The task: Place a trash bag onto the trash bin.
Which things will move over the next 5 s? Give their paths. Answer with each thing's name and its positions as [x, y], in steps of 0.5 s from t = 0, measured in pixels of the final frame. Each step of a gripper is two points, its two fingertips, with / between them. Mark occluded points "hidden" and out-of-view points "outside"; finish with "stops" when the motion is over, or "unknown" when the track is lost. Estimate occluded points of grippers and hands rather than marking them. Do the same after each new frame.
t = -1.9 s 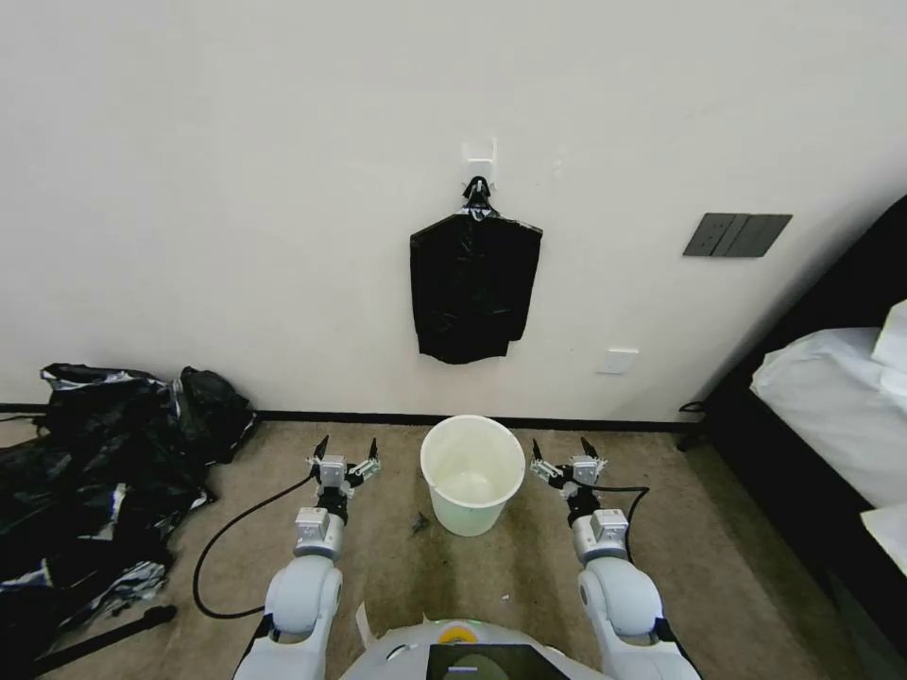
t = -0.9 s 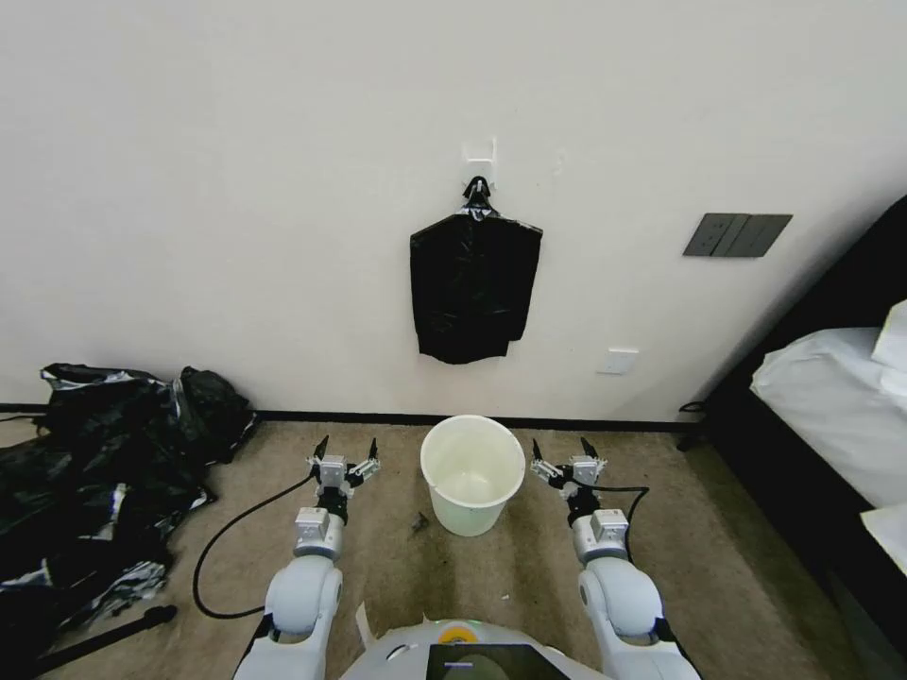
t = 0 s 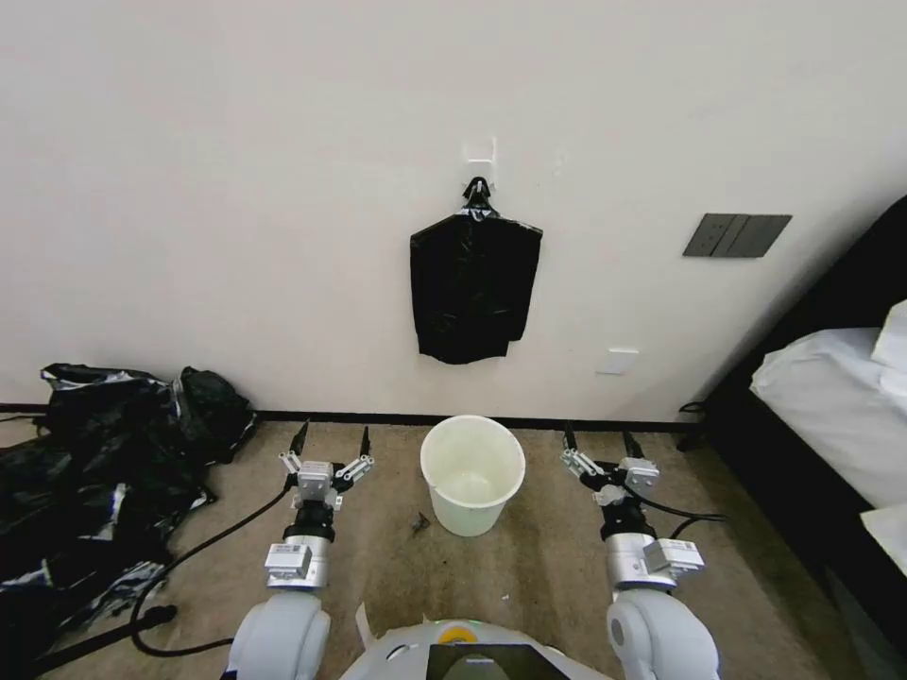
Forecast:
robot's right gripper: [623, 433]/[568, 425] [573, 398]/[548, 376] [505, 300]/[507, 258] [481, 234]/[481, 183] [485, 223]/[485, 176] [484, 220]/[483, 188] [483, 206]/[483, 201] [475, 215]/[475, 215] [470, 271]/[470, 270] [468, 328]/[468, 328] [460, 381]/[460, 381]

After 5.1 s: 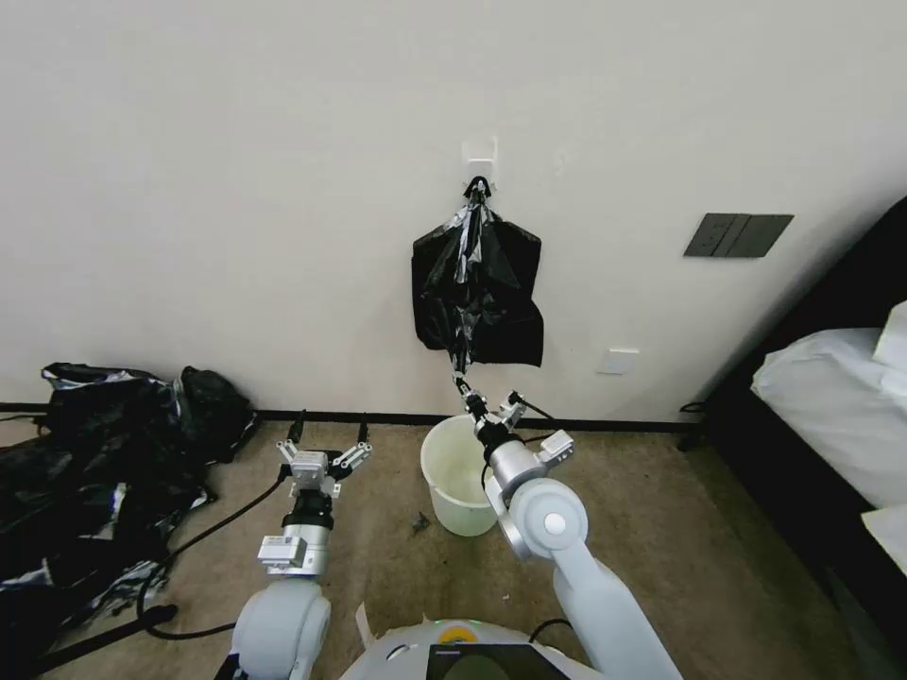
robot's left gripper: [306, 411]/[365, 413] [308, 408]/[366, 411] [314, 396]/[371, 401] [346, 324]/[399, 339] [414, 304]/[458, 328] [427, 285]/[467, 313] [432, 287]/[466, 311] [436, 287]/[451, 297] [435, 283]/[435, 283] stops
robot's right gripper: [459, 379]/[459, 379] [467, 388]/[467, 388] [465, 377]/[465, 377] [461, 364]/[461, 363] [460, 363]/[460, 363] [464, 363]/[464, 363] [463, 363]/[463, 363] [468, 367]/[468, 367] [479, 366]/[474, 363] [507, 335]/[472, 336] [506, 321]/[458, 330]

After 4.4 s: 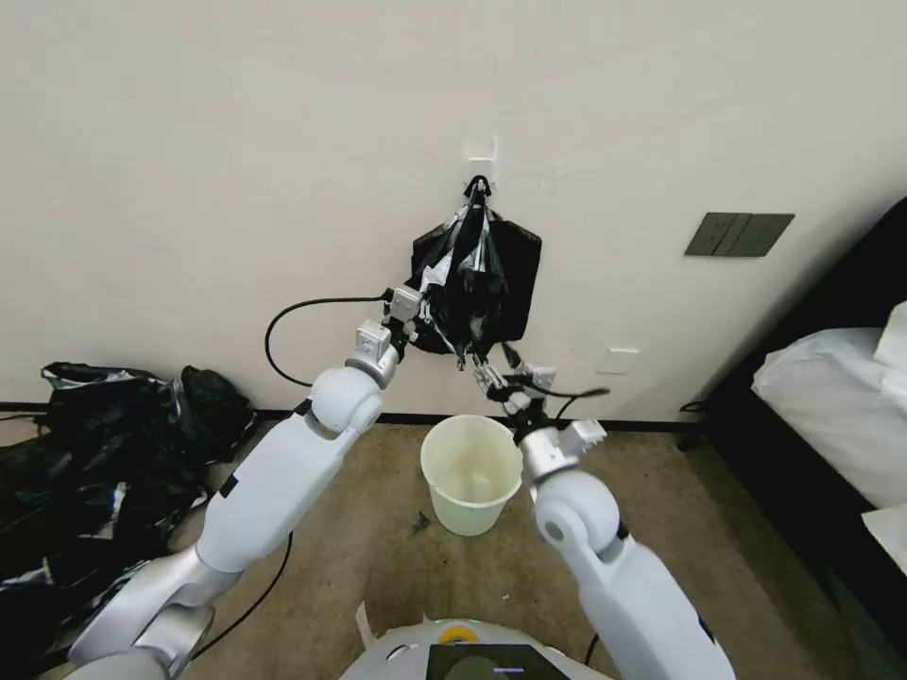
black plastic trash bag: [466, 288] [467, 288] [468, 289] [470, 297] [471, 318] [473, 341] [476, 374] [479, 405] [475, 414] [468, 425] [465, 435]
robot's left gripper: [433, 282]/[433, 282] [435, 284]/[436, 284] [435, 292]/[435, 292] [435, 298]/[435, 298] [430, 304]/[430, 304] [426, 341]/[427, 342] [450, 367]/[451, 367] [444, 400]/[445, 400] [443, 402]/[443, 403] [432, 422]/[432, 422] [428, 432]/[428, 432]
robot's right gripper: [504, 344]/[476, 343] [504, 325]/[455, 333] [505, 312]/[466, 318] [503, 301]/[491, 303] [506, 316]/[505, 316] [525, 350]/[525, 350] [526, 367]/[526, 367] [515, 398]/[515, 398] [502, 403]/[502, 403] [488, 416]/[488, 416] [499, 432]/[498, 432]

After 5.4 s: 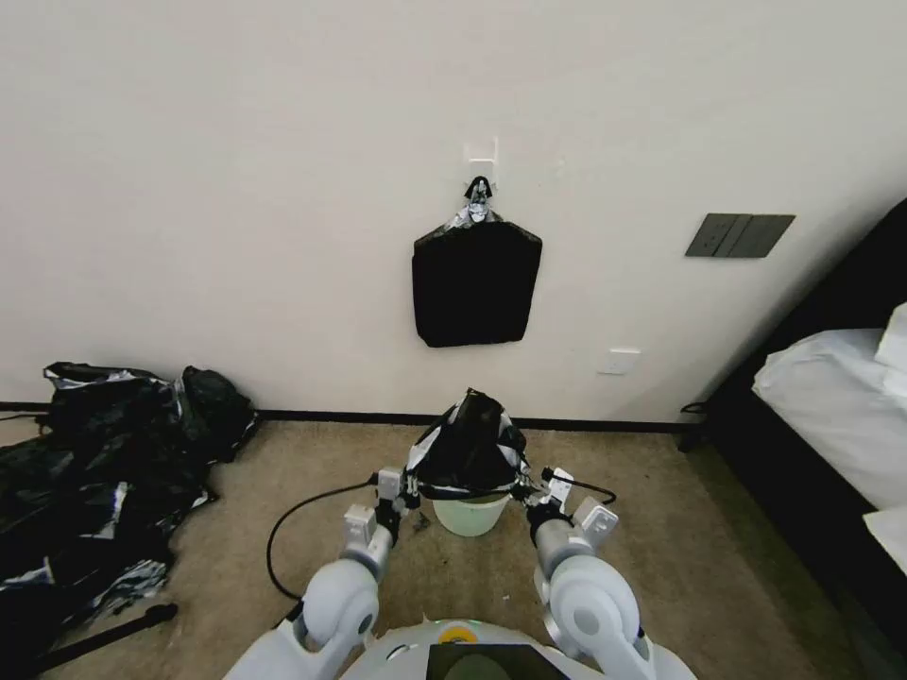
black plastic trash bag: [468, 452] [467, 463] [468, 472] [470, 478] [471, 482] [473, 485] stops
robot's left gripper: [420, 456]/[420, 456] [413, 476]/[413, 476] [418, 477]/[418, 477] [421, 478]/[421, 478] [427, 474]/[427, 474] [418, 477]/[432, 481] [403, 486]/[440, 498] [397, 480]/[440, 495] [364, 442]/[413, 450] [331, 441]/[383, 444] [339, 436]/[392, 440]
robot's right gripper: [515, 465]/[515, 464] [521, 492]/[521, 492] [518, 498]/[518, 498] [518, 496]/[518, 496] [511, 494]/[510, 494] [525, 508]/[510, 499] [543, 519]/[503, 499] [557, 510]/[513, 489] [532, 398]/[496, 401] [504, 392]/[479, 408] [493, 405]/[472, 425]

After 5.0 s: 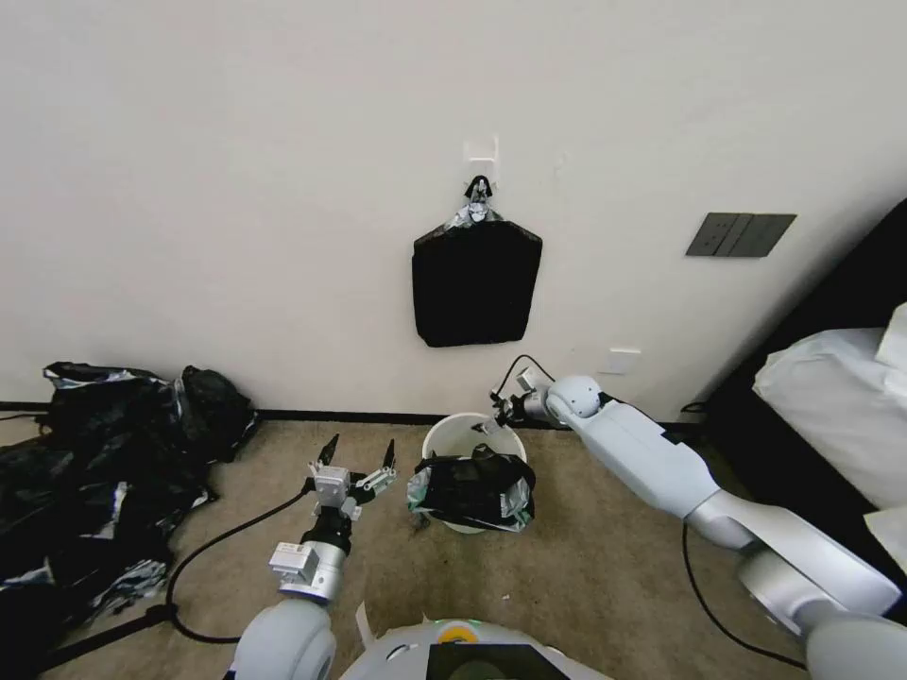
black plastic trash bag: [472, 490] [472, 490] [464, 474] [457, 457] [449, 441] [451, 449] stops
robot's left gripper: [339, 436]/[392, 440] [348, 429]/[402, 434] [352, 427]/[406, 432] [352, 427]/[406, 432] [351, 428]/[404, 433] [319, 428]/[373, 424] [319, 425]/[372, 421] [323, 424]/[377, 421] [319, 429]/[372, 426] stops
robot's right gripper: [493, 405]/[472, 425] [490, 417]/[479, 427] [484, 419]/[482, 421] [507, 414]/[505, 414] [528, 435]/[525, 433] [527, 450]/[524, 449] [531, 460]/[528, 459] [554, 449]/[532, 443] [516, 405]/[475, 402] [461, 419]/[420, 422] [463, 423]/[443, 424]

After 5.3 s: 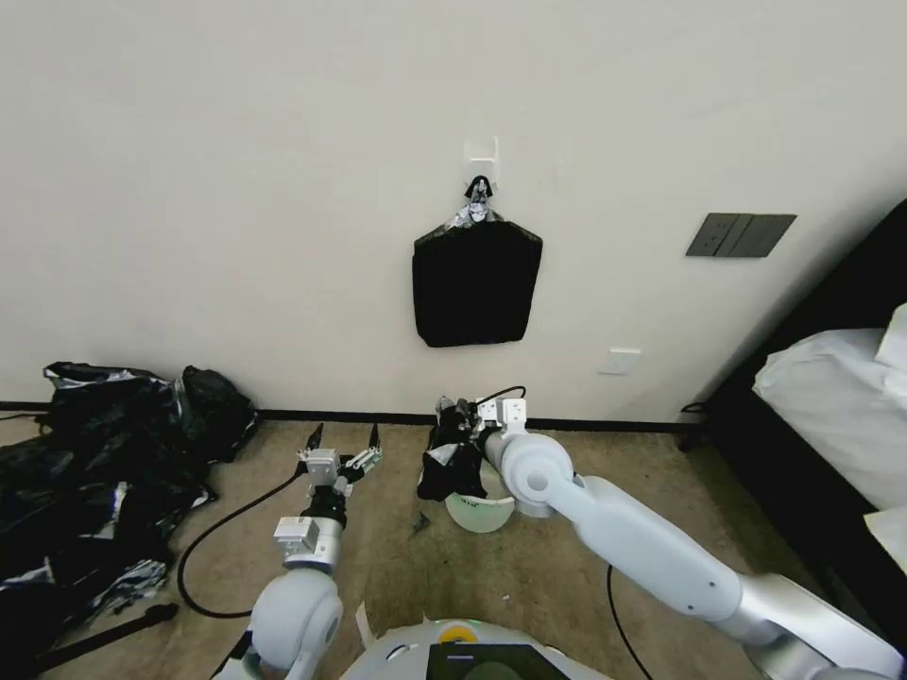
robot's left gripper: [323, 425]/[376, 423] [359, 405]/[405, 407] [409, 419]/[448, 426] [425, 432]/[462, 440] [421, 437]/[458, 445] [411, 432]/[449, 440] [417, 420]/[458, 429] [431, 422]/[470, 431] [435, 440]/[472, 449] [438, 448]/[465, 453] [448, 452]/[455, 453]
robot's right gripper: [464, 423]/[458, 423] [483, 421]/[483, 421] [480, 425]/[480, 425] [483, 423]/[483, 423] [499, 425]/[499, 425] [500, 426]/[500, 426] [495, 427]/[495, 427] stops

